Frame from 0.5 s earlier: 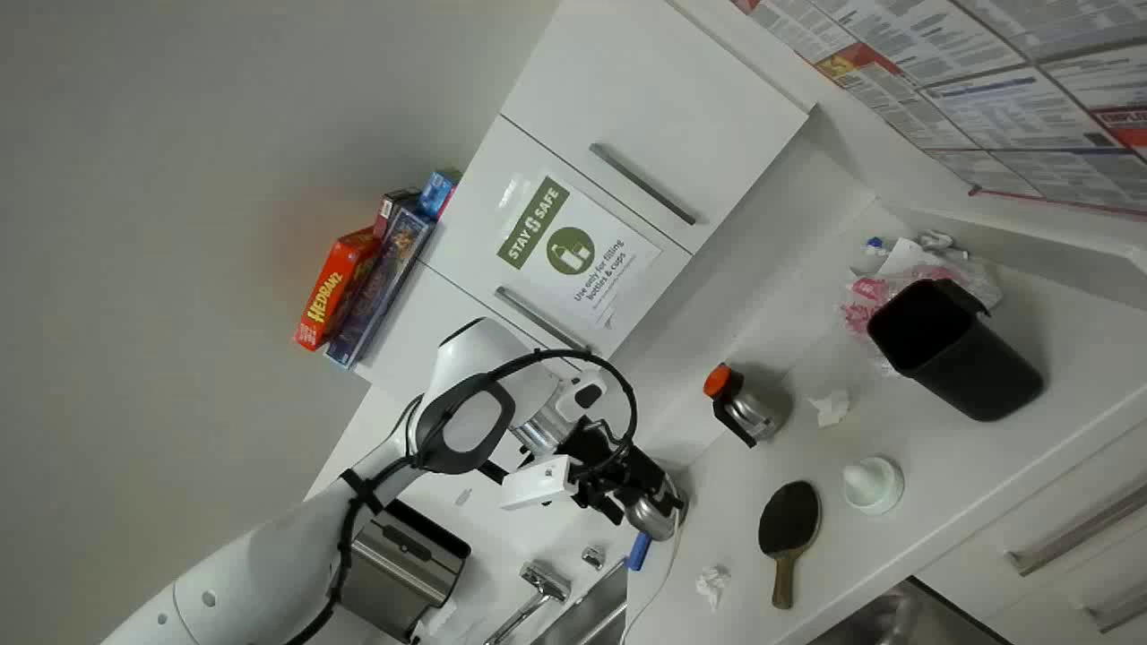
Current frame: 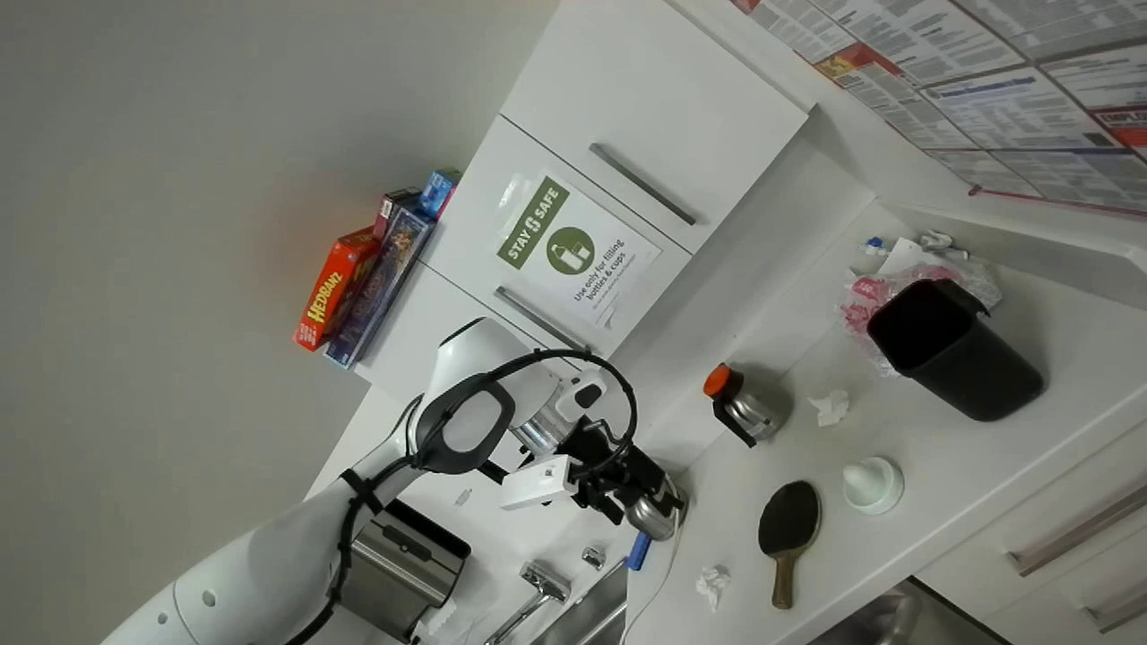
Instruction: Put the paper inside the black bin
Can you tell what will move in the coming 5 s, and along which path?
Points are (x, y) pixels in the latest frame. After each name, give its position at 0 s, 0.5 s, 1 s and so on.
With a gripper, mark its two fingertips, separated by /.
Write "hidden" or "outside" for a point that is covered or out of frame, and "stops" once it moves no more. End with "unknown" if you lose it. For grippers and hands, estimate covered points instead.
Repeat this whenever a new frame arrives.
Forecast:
crumpled white paper: (830, 407) (830, 407) (830, 407) (830, 407) (830, 407) (830, 407) (830, 407) (830, 407) (832, 404) (827, 395) (807, 378)
gripper: (668, 508)/(623, 517) (709, 448)/(671, 460) (773, 414)/(740, 425) (777, 408)/(744, 420) (784, 398)/(753, 411) (800, 387)/(770, 402) (813, 387)/(784, 403) (827, 390)/(797, 406) (837, 398)/(815, 409) (831, 399)/(828, 401) (797, 378)/(797, 378)

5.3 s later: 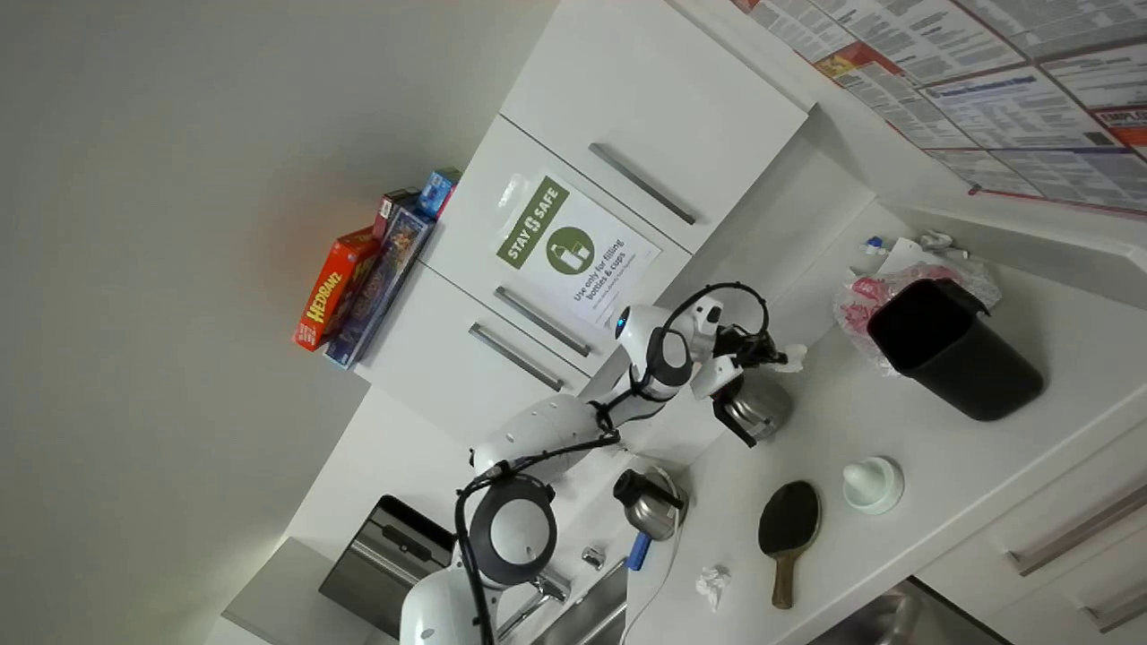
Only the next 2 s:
crumpled white paper: (789, 358) (814, 321) (873, 326) hidden hidden
gripper: (783, 359)/(782, 359) (798, 323)/(798, 323) (855, 334)/(855, 334) (873, 335)/(872, 335) (875, 344)/(857, 341)

